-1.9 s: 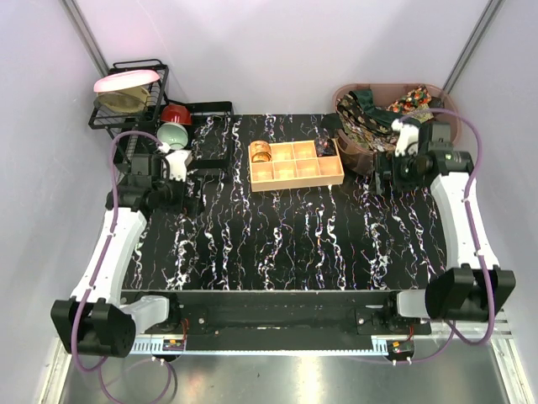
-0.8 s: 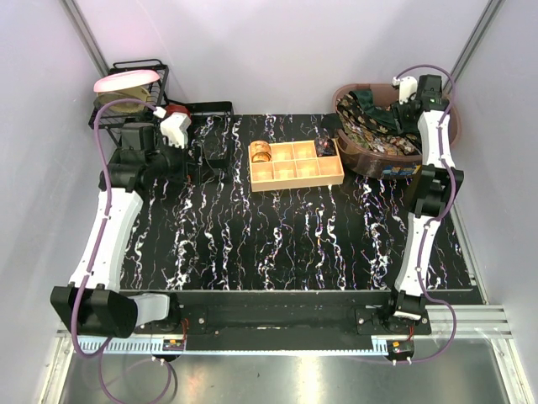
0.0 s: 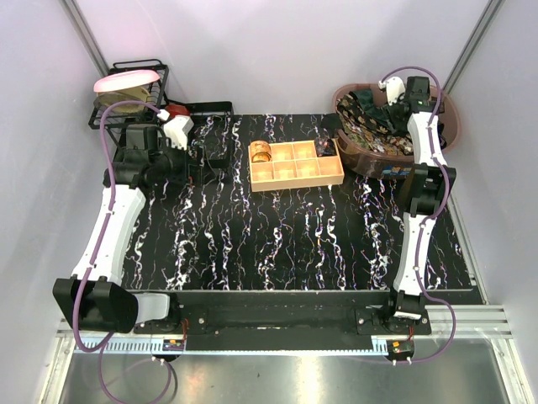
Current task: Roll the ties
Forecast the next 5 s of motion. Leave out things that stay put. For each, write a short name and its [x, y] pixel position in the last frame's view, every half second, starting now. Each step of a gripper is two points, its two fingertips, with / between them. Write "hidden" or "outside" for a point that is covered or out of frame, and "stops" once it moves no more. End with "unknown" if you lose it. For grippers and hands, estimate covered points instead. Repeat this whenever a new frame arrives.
dark green tie: [388, 117] [388, 117] [389, 113] [395, 101] [419, 91] [455, 75] [438, 131] [429, 106] [371, 136] [331, 217] [324, 247]
left gripper: [215, 173]/[203, 184] [215, 173]/[203, 184] [215, 173]/[203, 184] [215, 173]/[203, 184] [210, 173]/[197, 187] [210, 173]/[195, 188] [212, 175]/[197, 190] [212, 178]/[199, 192] [210, 178]/[198, 192] [213, 231]/[200, 243] [251, 233]/[233, 244]
right gripper: [384, 119]/[393, 130] [387, 119]/[393, 125] [390, 112]/[394, 117] [395, 88]/[398, 92] [437, 17]/[442, 21] outside [492, 40]/[496, 46] [467, 57]/[468, 64] [433, 78]/[434, 85] [397, 188]/[402, 193] [388, 250]/[395, 253]

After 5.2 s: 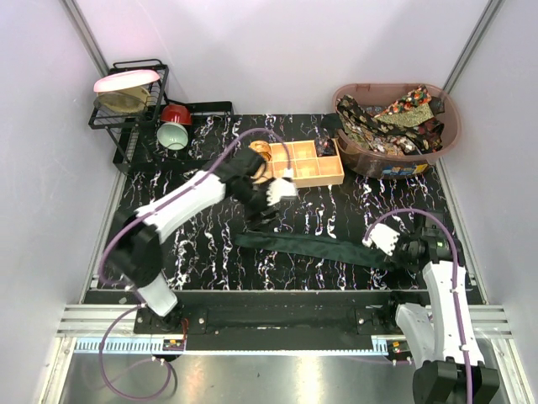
dark green tie: [324, 249] [324, 249] [324, 249] [325, 247] [325, 246] [328, 245] [331, 241] [316, 231] [303, 229] [301, 234] [296, 234]
left gripper: [274, 219]/[254, 231] [297, 230]/[281, 247] [270, 238]/[252, 245] [246, 224]/[229, 233] [268, 218]/[248, 229] [281, 224]/[265, 233] [264, 213]/[257, 216] [239, 181]/[233, 184] [245, 186]/[236, 187] [243, 187]/[235, 187] [245, 182]/[237, 182]
right gripper: [389, 260]/[396, 264] [389, 261]/[396, 265] [388, 258]/[396, 263] [384, 248]/[395, 256] [382, 247]/[401, 258] [381, 251]/[408, 266] [373, 237]/[396, 250] [343, 216]/[365, 223] [330, 222]/[348, 227] [336, 214]/[357, 217] [310, 219]/[332, 220]

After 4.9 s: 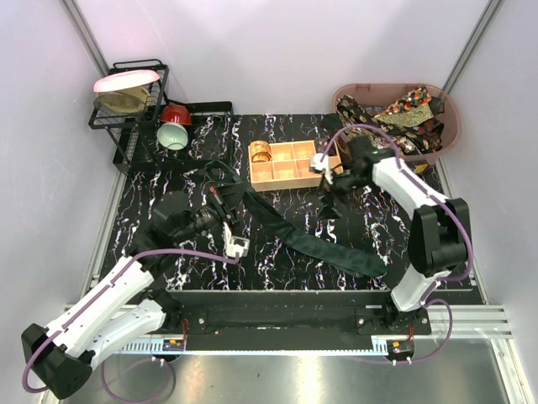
dark green tie: [299, 236] [287, 230] [279, 226] [299, 210] [327, 178] [336, 222] [332, 229] [327, 230] [324, 233] stops
left gripper: [245, 184]/[236, 184] [244, 178]/[236, 177] [239, 172]/[230, 171] [229, 165]/[221, 163] [234, 169]/[227, 167] [239, 222]/[234, 227] [223, 220]/[214, 230] [243, 214]/[222, 223] [230, 229]/[213, 233] [221, 232]/[206, 234] [218, 227]/[202, 228]
right gripper: [319, 215]/[340, 217] [291, 226]/[312, 226] [282, 222]/[299, 228] [302, 190]/[311, 196] [342, 150]/[347, 157] [333, 225]/[335, 231] [333, 234]/[335, 242] [330, 235]/[333, 243] [328, 236]/[335, 246] [353, 240]/[379, 254] [374, 225]/[398, 245]

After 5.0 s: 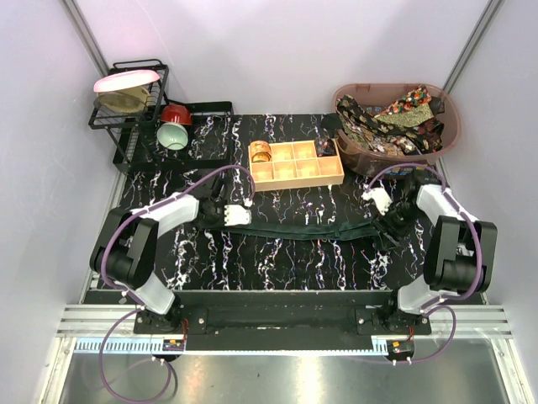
left gripper: [219, 227]/[202, 228] [217, 228]/[199, 230] [215, 230]/[196, 231] [213, 231]/[193, 233] [212, 231]/[192, 233] [212, 229]/[193, 232] [213, 225]/[196, 230] [213, 225]/[195, 231] [214, 229]/[197, 233] [209, 225]/[194, 228] [207, 227]/[193, 228]
right gripper: [374, 225]/[398, 245] [378, 217]/[400, 233] [382, 210]/[403, 222] [382, 208]/[402, 216] [377, 215]/[395, 221] [379, 218]/[391, 223] [378, 229]/[392, 236] [378, 219]/[396, 226] [375, 219]/[393, 227] [370, 218]/[393, 229] [370, 217]/[394, 228]

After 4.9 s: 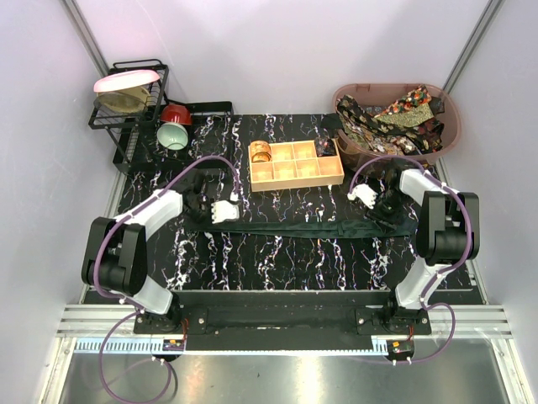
dark green tie: [318, 229] [318, 229] [318, 229] [318, 229] [318, 231] [379, 229] [386, 237] [383, 236] [383, 236] [383, 240] [383, 244]
left gripper: [208, 226]/[193, 228] [207, 227]/[192, 229] [204, 228]/[189, 229] [209, 225]/[189, 231] [216, 195]/[202, 211] [224, 205]/[207, 218] [241, 213]/[224, 224] [242, 185]/[228, 197] [221, 172]/[208, 187] [214, 203]/[201, 218] [226, 244]/[211, 253]
right gripper: [369, 218]/[393, 229] [375, 213]/[397, 223] [361, 215]/[385, 227] [321, 218]/[344, 227] [331, 224]/[356, 232] [401, 225]/[420, 235] [404, 231]/[423, 240] [341, 215]/[363, 224] [304, 216]/[326, 223] [289, 227]/[311, 234] [292, 232]/[314, 242]

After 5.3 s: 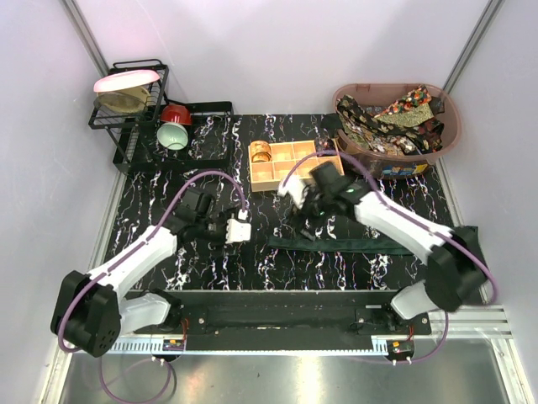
left gripper: [235, 246]/[220, 251] [263, 242]/[247, 248] [272, 237]/[257, 244] [268, 249]/[254, 259] [269, 252]/[254, 260] [270, 255]/[254, 262] [271, 255]/[255, 263] [272, 255]/[255, 262] [275, 253]/[259, 261] [288, 249]/[271, 257] [292, 247]/[273, 256]
right gripper: [292, 227]/[314, 239] [297, 207]/[309, 211] [292, 230]/[309, 231] [288, 238]/[308, 237] [289, 239]/[306, 237] [290, 241]/[305, 238] [285, 250]/[299, 246] [286, 252]/[300, 247] [289, 255]/[303, 249] stops

